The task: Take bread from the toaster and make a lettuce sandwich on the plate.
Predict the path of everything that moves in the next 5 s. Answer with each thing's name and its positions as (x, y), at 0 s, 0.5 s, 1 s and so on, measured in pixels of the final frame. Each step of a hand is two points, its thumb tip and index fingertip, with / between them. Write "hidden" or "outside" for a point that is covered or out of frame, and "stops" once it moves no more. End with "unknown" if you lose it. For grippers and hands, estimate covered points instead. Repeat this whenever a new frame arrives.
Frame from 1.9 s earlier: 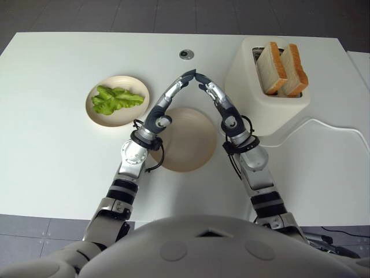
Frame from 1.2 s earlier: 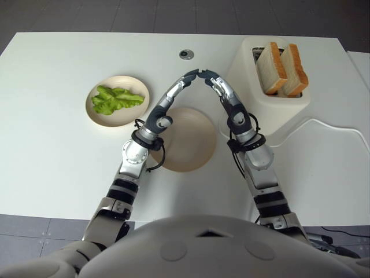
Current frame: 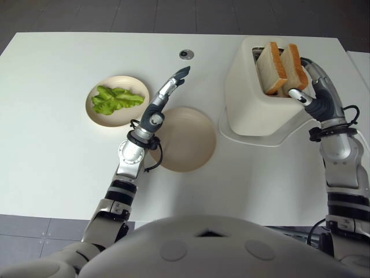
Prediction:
slice of white bread: (291, 74) (298, 61) (263, 57) (214, 90) (174, 143) (175, 143) stops
slice of white bread: (271, 71) (272, 71) (273, 71) (274, 71) (274, 71) (276, 71) (279, 71) stops
green lettuce leaf: (116, 100) (116, 100) (116, 100) (117, 100) (121, 103) (131, 107) (151, 106) (160, 107) (158, 103) (160, 100) (160, 104)
light beige plate: (117, 101) (117, 101) (117, 101) (118, 101) (120, 102) (124, 106) (126, 109) (126, 109) (126, 109) (128, 104) (129, 105)
darker beige plate: (182, 140) (182, 140) (182, 140) (179, 142) (176, 147) stops
left robot hand: (157, 118)/(190, 67) (157, 118)/(190, 67) (135, 91)/(131, 44) (123, 89)/(102, 52) (119, 99)/(114, 83) (131, 94)/(131, 80) (153, 96)/(155, 67) (182, 143)/(197, 120) (166, 119)/(162, 87) (148, 107)/(147, 81) (152, 105)/(152, 79)
right robot hand: (289, 92)/(301, 60) (301, 71)/(314, 56) (282, 66)/(295, 45) (236, 93)/(245, 72) (186, 136)/(188, 122) (210, 119)/(201, 90) (222, 108)/(210, 74) (223, 106)/(210, 71) (220, 108)/(208, 72) stops

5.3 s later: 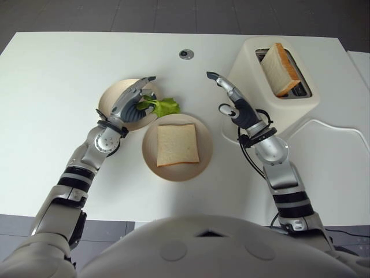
slice of white bread: (280, 71) (280, 71) (280, 71) (280, 71) (280, 71) (280, 71) (285, 60) (269, 59) (220, 85) (183, 131) (180, 135)
green lettuce leaf: (160, 107) (172, 122) (178, 144) (179, 139) stops
left robot hand: (154, 105)/(156, 78) (161, 117)/(168, 86) (168, 138)/(181, 111) (163, 129)/(175, 94) (163, 125)/(176, 85) (168, 123)/(182, 80) (165, 120)/(179, 78) (139, 113)/(163, 63) (90, 106)/(144, 42) (100, 135)/(168, 87) (158, 170)/(196, 136)
right robot hand: (219, 108)/(206, 73) (219, 108)/(206, 73) (219, 108)/(206, 73) (224, 111)/(204, 66) (244, 105)/(234, 60) (276, 91)/(285, 54) (290, 64)/(305, 39) (279, 51)/(293, 33) (235, 70)/(242, 53) (191, 114)/(194, 104) (184, 118)/(187, 108)

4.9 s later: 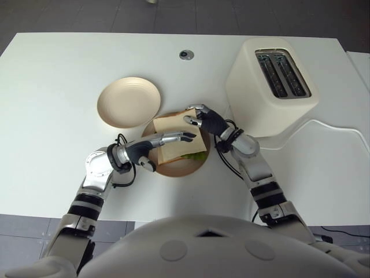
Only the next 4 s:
slice of white bread: (176, 142) (177, 138) (176, 134) (173, 129) (175, 123) (182, 102) (182, 89) stops
slice of white bread: (180, 135) (181, 133) (182, 129) (179, 123) (181, 117) (189, 94) (190, 79) stops
green lettuce leaf: (180, 140) (181, 137) (180, 133) (177, 128) (179, 122) (186, 100) (187, 86) stops
light beige plate: (129, 103) (128, 101) (126, 99) (123, 97) (123, 96) (122, 95) stops
darker beige plate: (176, 144) (177, 141) (176, 137) (173, 131) (175, 125) (183, 99) (182, 87) stops
left robot hand: (154, 170)/(196, 136) (167, 171)/(198, 136) (175, 164)/(199, 131) (171, 144)/(190, 121) (151, 195)/(164, 189) (160, 147)/(167, 136) (127, 117)/(152, 78) (81, 92)/(129, 39) (91, 92)/(139, 42)
right robot hand: (184, 118)/(187, 108) (204, 108)/(193, 89) (221, 100)/(196, 72) (218, 111)/(189, 84) (193, 198)/(183, 194) (181, 146)/(176, 137) (244, 106)/(218, 80) (301, 88)/(246, 45) (299, 87)/(244, 46)

